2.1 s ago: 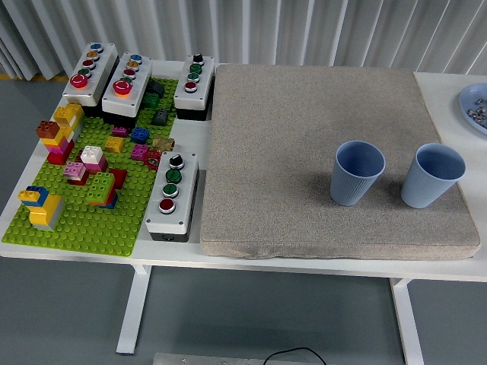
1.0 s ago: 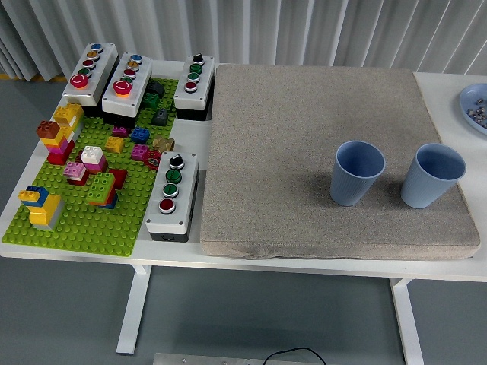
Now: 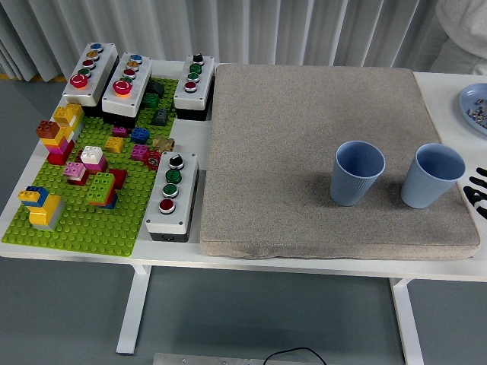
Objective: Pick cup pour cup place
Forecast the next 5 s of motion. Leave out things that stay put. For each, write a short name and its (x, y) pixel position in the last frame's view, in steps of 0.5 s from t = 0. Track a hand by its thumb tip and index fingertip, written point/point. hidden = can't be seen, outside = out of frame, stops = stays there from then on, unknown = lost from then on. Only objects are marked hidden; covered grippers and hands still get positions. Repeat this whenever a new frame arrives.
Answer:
smooth blue plastic cup: (432, 175) (432, 175) (432, 175) (432, 175) (430, 175) (426, 174) (421, 173) (421, 173) (422, 173) (423, 169) (425, 162)
black and white robot hand: (464, 188)/(476, 170) (444, 213)/(468, 176) (444, 204)/(468, 167) (435, 196)/(460, 159) (424, 192)/(450, 158) (417, 189)/(442, 156) (411, 187)/(436, 154) (411, 185)/(435, 154) (413, 185)/(436, 154) (413, 182)/(436, 151) (413, 177)/(435, 145)
human hand on the right: outside outside (353, 34)/(353, 42) (393, 7)/(399, 5) outside outside outside outside outside outside outside

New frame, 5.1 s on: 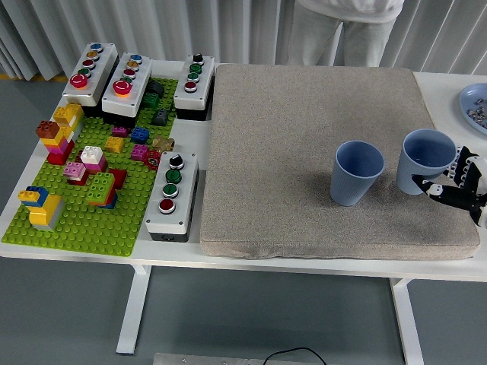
smooth blue plastic cup: (425, 160) (420, 148) (414, 141) (410, 136) (408, 132) (406, 132) (403, 132) (402, 132) (403, 132) (406, 132) (402, 132)
black and white robot hand: (412, 176)/(435, 144) (408, 169)/(427, 129) (405, 165)/(422, 118) (403, 162)/(416, 109) (403, 158)/(409, 105) (404, 157)/(406, 104) (402, 157)/(400, 105) (403, 155)/(398, 104) (406, 155)/(397, 103) (411, 153)/(399, 103) (406, 154)/(395, 103)

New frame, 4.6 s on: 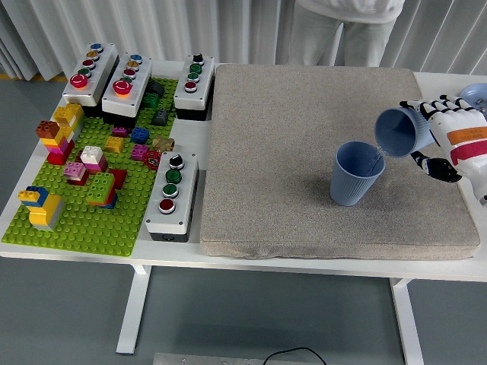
smooth blue plastic cup: (407, 132) (401, 132) (398, 131) (396, 130) (395, 131) (395, 132) (395, 132) (396, 129) (400, 125) stops
black and white robot hand: (412, 153)/(399, 103) (404, 154)/(394, 103) (402, 153)/(391, 102) (401, 152)/(388, 101) (399, 153)/(386, 102) (400, 153)/(386, 103) (401, 153)/(386, 103) (403, 150)/(387, 101) (406, 146)/(390, 97) stops

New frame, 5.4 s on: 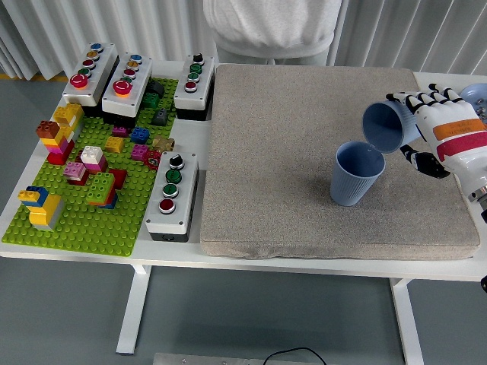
smooth blue plastic cup: (395, 125) (396, 123) (397, 124) (404, 132) (417, 140) (419, 145) (423, 147) (416, 157) (421, 152) stops
black and white robot hand: (401, 147)/(386, 96) (401, 146)/(390, 94) (393, 151)/(396, 97) (395, 153)/(412, 111) (406, 152)/(428, 120) (415, 151)/(441, 132) (415, 154)/(441, 131) (408, 167)/(432, 139) (412, 163)/(436, 134) stops
human hand on the left: outside outside outside outside outside outside outside (185, 3)/(181, 2) outside outside (200, 50)/(194, 54)
human hand on the right: outside (265, 11)/(282, 0) (290, 9)/(308, 0) (439, 8)/(453, 0) (374, 12)/(396, 0) (378, 23)/(407, 1) (331, 14)/(365, 3) outside outside (253, 43)/(268, 33) (275, 43)/(285, 38)

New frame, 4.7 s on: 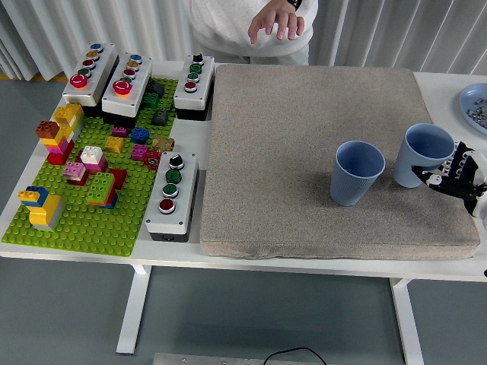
black and white robot hand: (412, 168)/(436, 136) (414, 166)/(438, 135) (413, 168)/(437, 137) (411, 173)/(435, 139) (410, 175)/(439, 136) (415, 171)/(443, 130) (416, 173)/(443, 132) (417, 175)/(442, 131) (420, 171)/(444, 125) (437, 136)/(466, 86) (467, 71)/(485, 26)
human hand on the left: outside (200, 50)/(194, 54) (270, 59)/(263, 64) (348, 59)/(340, 65) (474, 75)/(464, 78) outside outside outside outside outside outside
human hand on the right: (253, 43)/(268, 33) (289, 43)/(297, 42) (390, 11)/(393, 9) (460, 32)/(466, 38) outside outside outside outside outside outside outside

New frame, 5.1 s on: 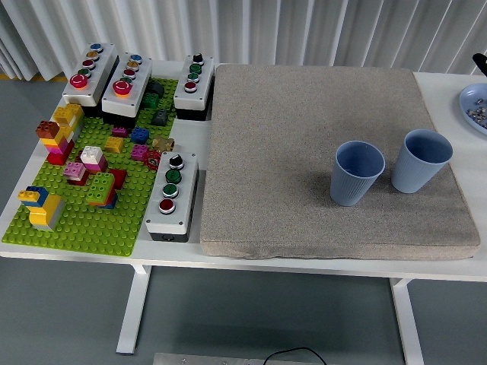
black and white robot hand: (473, 56)/(485, 14) (479, 52)/(485, 11) (472, 59)/(485, 20) (465, 62)/(485, 23) (443, 74)/(478, 32) (443, 69)/(481, 24) (447, 65)/(485, 22) (445, 70)/(483, 27) (448, 66)/(483, 26) (459, 59)/(485, 23) (473, 62)/(485, 23)

